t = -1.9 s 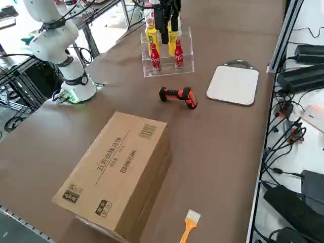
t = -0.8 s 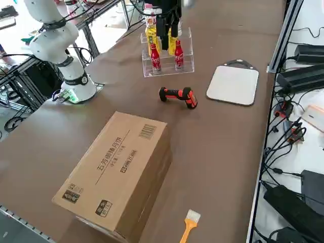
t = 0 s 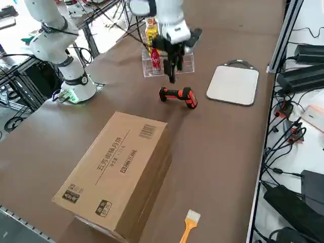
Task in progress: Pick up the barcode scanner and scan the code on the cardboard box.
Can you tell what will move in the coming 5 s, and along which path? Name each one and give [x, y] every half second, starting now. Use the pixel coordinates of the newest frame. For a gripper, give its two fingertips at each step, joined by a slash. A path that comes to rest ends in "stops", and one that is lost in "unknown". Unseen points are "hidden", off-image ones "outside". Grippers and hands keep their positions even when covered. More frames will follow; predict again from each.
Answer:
red and black barcode scanner: [179, 97] [179, 97] [179, 97] [179, 97] [179, 97] [179, 97] [179, 97] [180, 94] [168, 95] [153, 97] [137, 99]
gripper: [172, 84]/[180, 71] [168, 101]/[174, 89] [171, 100]/[176, 89] [172, 100]/[177, 89] [172, 102]/[176, 91] [172, 102]/[176, 93] [173, 101]/[176, 95] [175, 99]/[177, 94] [174, 82]/[176, 77] [158, 79]/[162, 73] [127, 100]/[133, 92]

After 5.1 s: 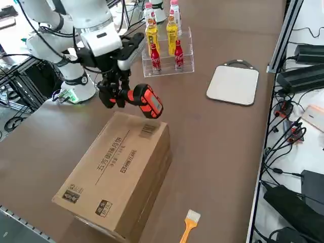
red and black barcode scanner: [133, 99] [134, 105] [134, 110] [131, 111] [128, 111] [137, 100] [160, 79] [186, 61] [186, 69] [186, 77] [185, 82]
gripper: [123, 105]/[128, 97] [125, 115]/[130, 106] [122, 116]/[127, 107] [117, 116]/[122, 108] [116, 116]/[122, 107] [122, 109]/[128, 100] [156, 76]/[161, 69] [179, 65]/[182, 60] [181, 74]/[184, 69] [181, 80]/[184, 75] [181, 85]/[183, 81]

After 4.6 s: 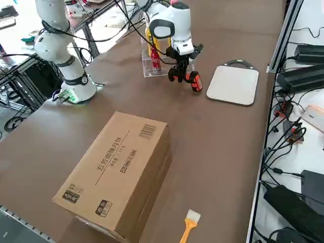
red and black barcode scanner: [186, 79] [185, 82] [183, 86] [181, 89] [180, 92] [179, 94] stops
gripper: [181, 82]/[184, 77] [181, 86]/[183, 82] [180, 89]/[182, 85] [175, 93]/[178, 88] [173, 95]/[176, 91] [172, 96]/[177, 89] [175, 89]/[182, 79] [172, 65]/[182, 55] [162, 53]/[176, 41] [159, 38]/[173, 26] [162, 40]/[174, 27]

